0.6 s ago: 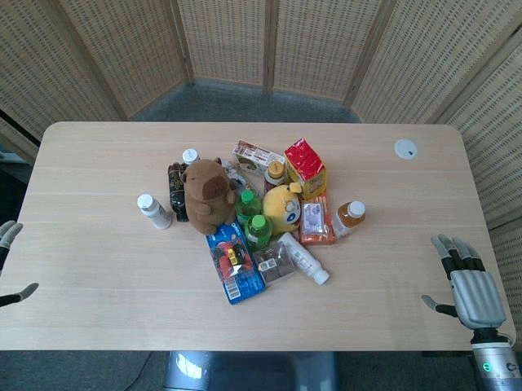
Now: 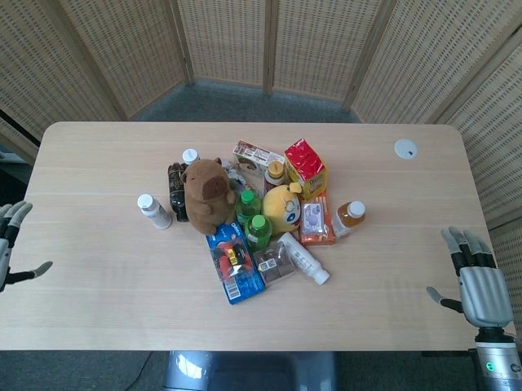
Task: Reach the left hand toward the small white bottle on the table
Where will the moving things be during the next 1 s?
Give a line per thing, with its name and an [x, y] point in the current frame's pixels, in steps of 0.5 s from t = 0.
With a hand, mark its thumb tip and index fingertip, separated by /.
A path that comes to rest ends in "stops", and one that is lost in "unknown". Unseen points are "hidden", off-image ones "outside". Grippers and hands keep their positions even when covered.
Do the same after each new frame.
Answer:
left robot hand: [51, 263]/[32, 205] [127, 231]/[112, 178] [157, 227]/[147, 193]

